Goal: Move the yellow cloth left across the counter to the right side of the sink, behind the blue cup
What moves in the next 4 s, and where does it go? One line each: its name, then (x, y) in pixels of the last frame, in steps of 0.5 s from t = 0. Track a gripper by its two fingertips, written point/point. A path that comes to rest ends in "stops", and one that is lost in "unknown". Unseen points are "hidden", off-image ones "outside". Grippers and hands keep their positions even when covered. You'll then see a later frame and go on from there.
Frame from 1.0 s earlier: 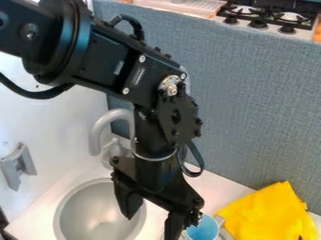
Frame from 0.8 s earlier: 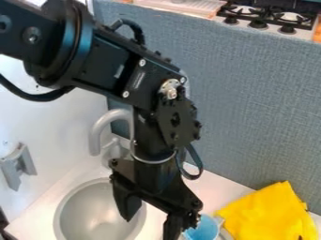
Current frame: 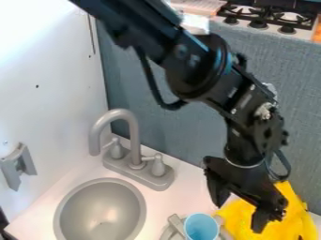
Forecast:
yellow cloth: (268, 217) (268, 217) (268, 217) (264, 216) (247, 209) (219, 202) (192, 195) (191, 196) (190, 197)
black robot gripper: (220, 207)/(257, 232) (250, 212)/(283, 236) (257, 222)/(284, 238) (251, 224)/(276, 238) (232, 214)/(256, 234) (204, 207)/(231, 219) (176, 200)/(205, 204) (167, 205)/(203, 213) (158, 209)/(202, 221)

